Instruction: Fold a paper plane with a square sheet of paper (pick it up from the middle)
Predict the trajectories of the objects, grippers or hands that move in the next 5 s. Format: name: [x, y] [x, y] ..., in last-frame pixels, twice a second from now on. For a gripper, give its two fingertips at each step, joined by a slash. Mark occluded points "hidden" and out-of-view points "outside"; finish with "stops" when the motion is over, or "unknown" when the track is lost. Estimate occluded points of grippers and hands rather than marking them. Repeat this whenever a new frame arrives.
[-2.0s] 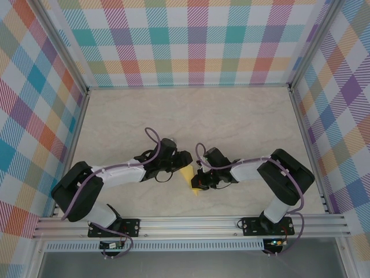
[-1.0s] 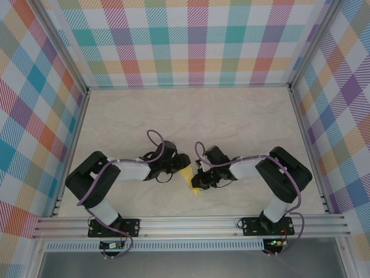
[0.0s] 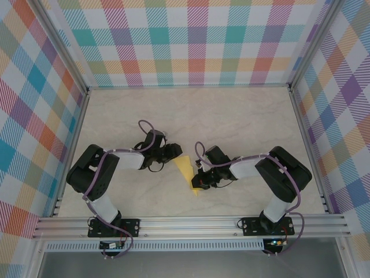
robot's left gripper: [175, 155]/[181, 151] [174, 143]/[179, 140] [188, 166]/[188, 166] [189, 170]/[189, 170] [189, 174]/[189, 174] [188, 175]/[188, 175] [185, 171]/[185, 171] [182, 165]/[182, 165] [176, 156]/[176, 156] [179, 147]/[179, 147] [191, 166]/[191, 166]

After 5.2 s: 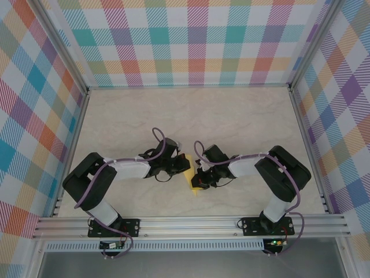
robot's right gripper: [192, 187]/[192, 187] [193, 186]/[193, 186] [192, 187]/[192, 187] [194, 190]/[195, 190] [195, 193]/[196, 193] [198, 198]/[199, 198] [193, 183]/[194, 183] [194, 191]/[195, 191] [200, 193]/[202, 193] [192, 180]/[194, 180] [190, 182]/[193, 182]

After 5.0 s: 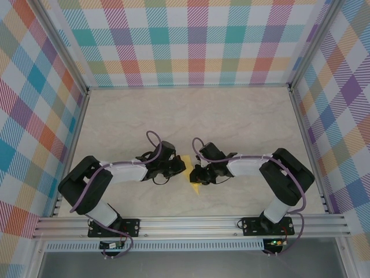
robot's left gripper: [184, 168]/[185, 168] [166, 164]/[180, 156] [177, 171]/[194, 165] [176, 171]/[192, 165] [178, 170]/[191, 164] [175, 172]/[179, 170] [174, 172]/[178, 170] [173, 172]/[177, 170] [172, 172]/[175, 170] [168, 170]/[172, 168] [151, 166]/[155, 163]
robot's right gripper: [190, 182]/[193, 182] [201, 165]/[208, 167] [210, 171]/[219, 175] [207, 172]/[217, 176] [204, 175]/[213, 178] [196, 174]/[206, 177] [189, 174]/[198, 176] [184, 176]/[192, 177] [183, 180]/[189, 180] [185, 180]/[188, 180] [192, 166]/[192, 165]

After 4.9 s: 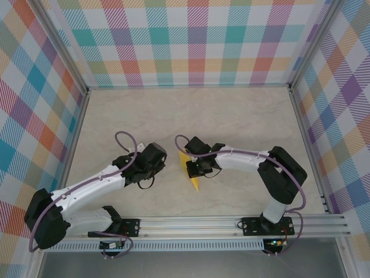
yellow paper plane: [190, 166] [191, 160] [193, 155] [193, 152] [194, 151] [197, 150] [200, 149] stops
robot's left gripper: [155, 166]/[159, 163] [143, 168]/[148, 164] [143, 168]/[147, 164] [143, 168]/[148, 165] [143, 169]/[148, 165] [145, 168]/[150, 165] [145, 167]/[152, 162] [130, 158]/[149, 151] [100, 150]/[121, 143] [111, 146]/[132, 142] [118, 139]/[138, 138]
robot's right gripper: [191, 173]/[192, 173] [193, 154]/[195, 154] [195, 158]/[197, 157] [193, 158]/[199, 157] [193, 158]/[201, 157] [191, 153]/[202, 153] [197, 139]/[210, 139] [240, 135]/[258, 139] [247, 143]/[267, 145] [242, 137]/[261, 135] [243, 134]/[262, 133]

